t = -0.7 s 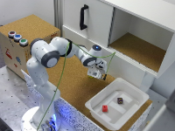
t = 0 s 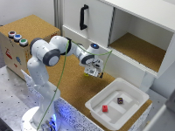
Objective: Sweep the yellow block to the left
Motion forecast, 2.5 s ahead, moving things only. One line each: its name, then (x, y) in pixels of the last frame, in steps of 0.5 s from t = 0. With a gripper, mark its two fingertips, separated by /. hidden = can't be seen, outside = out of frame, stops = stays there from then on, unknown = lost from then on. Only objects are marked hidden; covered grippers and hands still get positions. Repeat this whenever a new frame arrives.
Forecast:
yellow block: (86, 74) (83, 72) (79, 71) (76, 69) (73, 68) (72, 67)
gripper: (91, 72)/(91, 72) (88, 70)/(88, 70) (84, 68)/(84, 68) (82, 67)/(82, 67) (78, 66)/(78, 66) (79, 64)/(79, 64)

